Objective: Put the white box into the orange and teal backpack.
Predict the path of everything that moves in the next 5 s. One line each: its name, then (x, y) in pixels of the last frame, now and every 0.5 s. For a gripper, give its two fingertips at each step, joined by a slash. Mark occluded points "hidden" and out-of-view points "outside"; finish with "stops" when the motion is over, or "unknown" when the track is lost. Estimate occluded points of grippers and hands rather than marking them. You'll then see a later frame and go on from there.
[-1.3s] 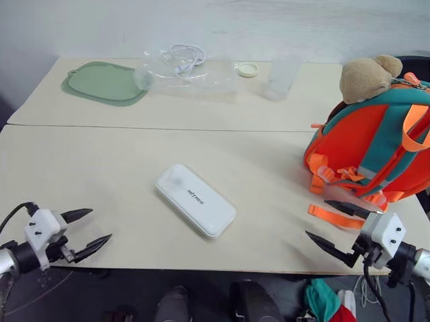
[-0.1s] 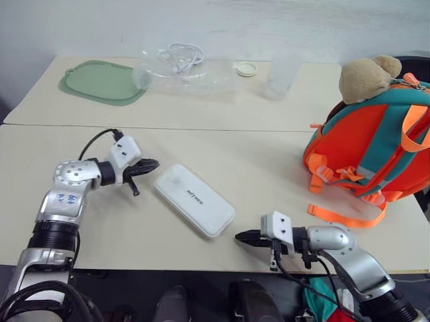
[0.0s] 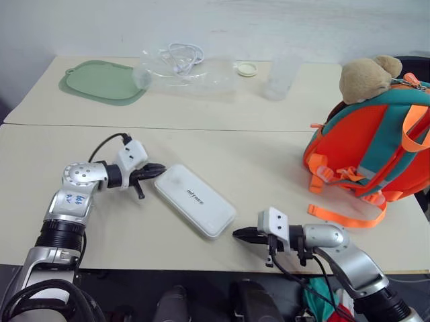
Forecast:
white box: (196, 201) (206, 203) (217, 205) (225, 207) (220, 210) (220, 209) (202, 192) (182, 175) (173, 176) (158, 163) (140, 158)
orange and teal backpack: (378, 144) (378, 144) (378, 144) (378, 144) (378, 144) (378, 144) (378, 144) (378, 144) (378, 144) (366, 137) (315, 138)
tan plush keychain: (368, 79) (368, 79) (368, 79) (368, 79) (368, 79) (368, 79) (368, 79) (368, 79) (368, 79) (342, 70) (270, 80)
left gripper: (167, 170)/(165, 168) (167, 185)/(165, 184) (167, 200)/(165, 200) (174, 208)/(171, 210) (207, 207)/(201, 211) (211, 206)/(206, 210) (192, 194)/(188, 195) (173, 184)/(168, 180) (164, 184)/(160, 181) (152, 172)/(147, 168) (135, 167)/(130, 162)
right gripper: (232, 234)/(233, 232) (247, 222)/(248, 220) (262, 209)/(263, 208) (272, 201)/(273, 200) (260, 203)/(262, 201) (260, 205)/(262, 202) (326, 208)/(327, 206) (397, 211)/(399, 208) (357, 182)/(359, 179) (310, 156)/(312, 153) (264, 164)/(267, 161)

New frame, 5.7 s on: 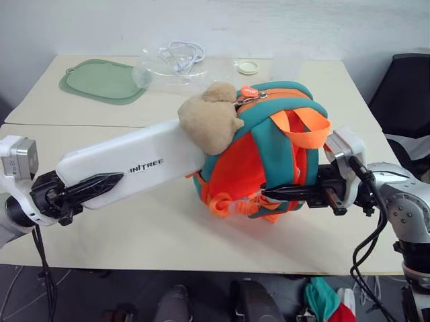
white box: (134, 163) (161, 154) (215, 142) hidden hidden hidden hidden hidden hidden hidden hidden
orange and teal backpack: (261, 149) (267, 148) (269, 151) (269, 153) (268, 152) (270, 151) (265, 155) (260, 159) (258, 149) (249, 147) (248, 144)
tan plush keychain: (210, 119) (232, 109) (218, 99) (229, 112) (218, 116) (218, 115) (203, 131) (188, 148) (172, 102) (151, 154) (166, 179)
left gripper: (124, 174)/(120, 167) (152, 165)/(148, 158) (200, 151)/(196, 142) (236, 151)/(234, 136) (198, 154)/(192, 121) (195, 137)/(189, 109) (188, 147)/(184, 129) (181, 156)/(180, 150) (163, 111)/(159, 104) (139, 160)/(137, 156) (156, 185)/(156, 179)
right gripper: (261, 193)/(263, 189) (255, 195)/(258, 191) (255, 203)/(257, 199) (251, 206)/(253, 202) (249, 204)/(251, 199) (248, 199)/(251, 195) (246, 198)/(249, 194) (244, 197)/(247, 193) (242, 187)/(244, 184) (240, 180)/(242, 177) (241, 178)/(243, 175)

